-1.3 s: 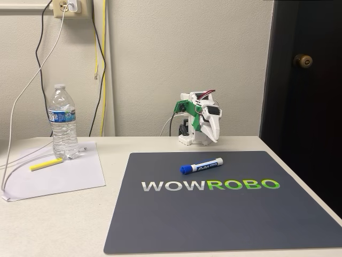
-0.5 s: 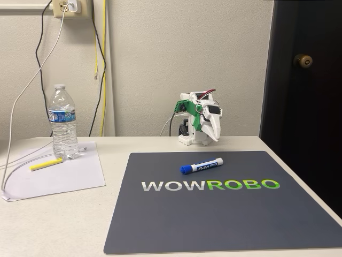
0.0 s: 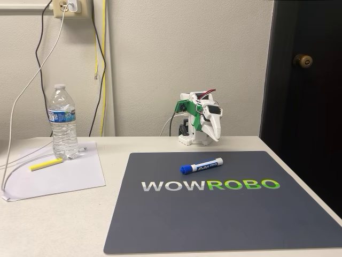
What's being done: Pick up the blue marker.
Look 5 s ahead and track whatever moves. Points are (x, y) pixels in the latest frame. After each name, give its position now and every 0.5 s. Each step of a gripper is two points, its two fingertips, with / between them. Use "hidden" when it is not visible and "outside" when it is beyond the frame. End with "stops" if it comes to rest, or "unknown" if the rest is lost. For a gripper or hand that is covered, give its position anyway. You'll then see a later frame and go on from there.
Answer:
white robot gripper: (218, 140)/(216, 141) (217, 137)/(215, 138) (216, 135)/(214, 136) (214, 132)/(213, 133) (210, 137)/(208, 138) (207, 143)/(205, 144) (205, 149)/(204, 149) (207, 152)/(203, 151) (211, 158)/(200, 154) (209, 164)/(199, 159) (212, 169)/(201, 163)

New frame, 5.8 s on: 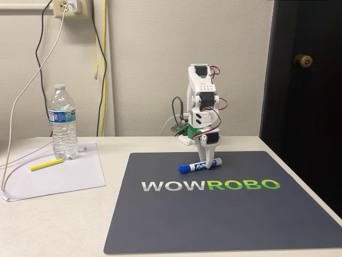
blue Expo marker: (200, 165) (202, 158) (198, 134) (190, 105) (182, 86) (177, 84) stops
white robot gripper: (208, 169)/(203, 164) (211, 161)/(206, 157) (206, 136)/(203, 136) (195, 102)/(195, 107) (185, 80)/(187, 87) (179, 78)/(183, 85) stops

